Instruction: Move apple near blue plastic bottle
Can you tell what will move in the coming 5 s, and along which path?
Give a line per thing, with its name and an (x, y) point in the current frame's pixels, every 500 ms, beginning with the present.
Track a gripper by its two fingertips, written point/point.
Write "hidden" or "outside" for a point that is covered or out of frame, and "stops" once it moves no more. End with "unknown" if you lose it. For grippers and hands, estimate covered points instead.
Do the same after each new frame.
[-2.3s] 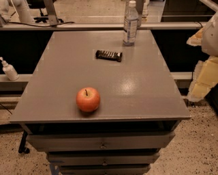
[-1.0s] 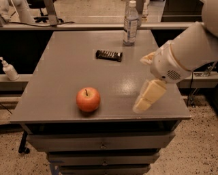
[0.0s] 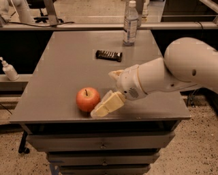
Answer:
red apple: (88, 99) (88, 99) (88, 99) (86, 102) (91, 98) (101, 85) (105, 81) (111, 67) (118, 53) (125, 42) (130, 36)
white gripper with yellow padded fingers: (93, 115)/(110, 74) (85, 116)/(102, 78) (76, 116)/(94, 81) (77, 113)/(89, 88) (82, 108)/(92, 86) (94, 95)/(102, 74) (97, 91)/(105, 69) (104, 76)/(112, 56) (111, 62)/(119, 43) (118, 50)/(126, 32) (123, 43)/(131, 27)

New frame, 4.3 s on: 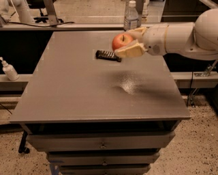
red apple: (123, 44) (129, 38) (134, 32) (139, 30) (140, 33) (140, 36) (140, 39) (140, 41) (140, 42) stops
white gripper with yellow padded fingers: (116, 53)/(124, 34) (121, 45)/(129, 29) (126, 38)/(134, 24) (131, 35)/(139, 22) (132, 38)/(140, 26) (132, 40)/(140, 29) (132, 42)/(139, 32) (132, 44)/(139, 33) (131, 46)/(146, 32) (131, 49)/(153, 30) (135, 49)/(158, 29)

